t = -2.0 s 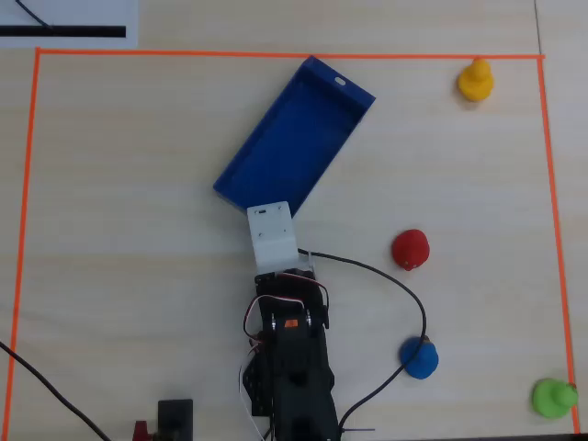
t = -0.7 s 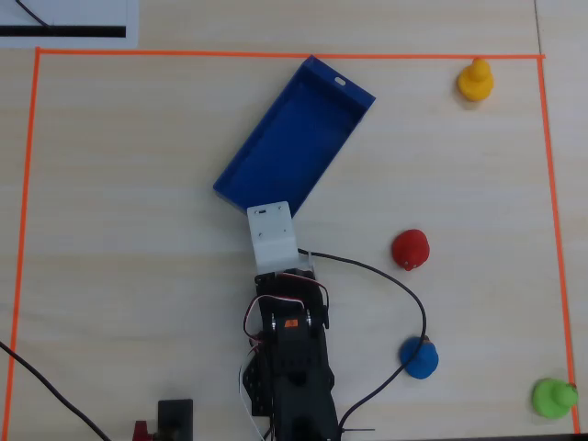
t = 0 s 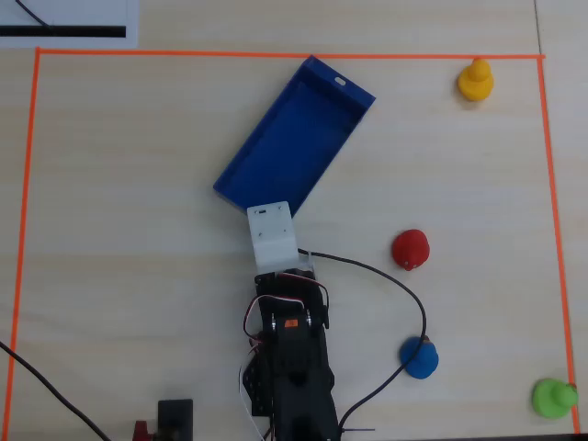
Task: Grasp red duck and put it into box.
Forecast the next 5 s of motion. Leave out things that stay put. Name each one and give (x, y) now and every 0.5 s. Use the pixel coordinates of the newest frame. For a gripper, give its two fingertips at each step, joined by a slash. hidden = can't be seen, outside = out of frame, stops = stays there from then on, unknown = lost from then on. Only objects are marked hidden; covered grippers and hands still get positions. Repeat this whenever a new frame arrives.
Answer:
gripper: (285, 274)/(279, 275) (285, 274)/(279, 275) (285, 274)/(279, 275) (285, 274)/(279, 275) (285, 274)/(283, 275) (299, 252)/(299, 252) (401, 187)/(390, 183) (468, 228)/(446, 210) (435, 250)/(413, 234) (423, 263)/(401, 248) (420, 263)/(412, 258)

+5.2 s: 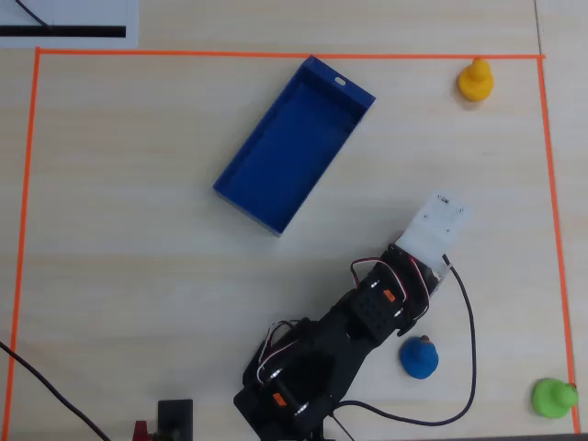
red duck: (410, 249) (410, 193) (338, 146) (299, 131) (294, 134) stops
gripper: (421, 262)/(414, 257) (417, 209)/(411, 202) (333, 157)/(324, 154) (314, 137)/(306, 135) (308, 140)/(300, 138) (323, 136)/(297, 127) (322, 156)/(321, 156) (284, 262)/(284, 262) (287, 270)/(287, 270) (288, 277)/(288, 277) (289, 277)/(289, 277)

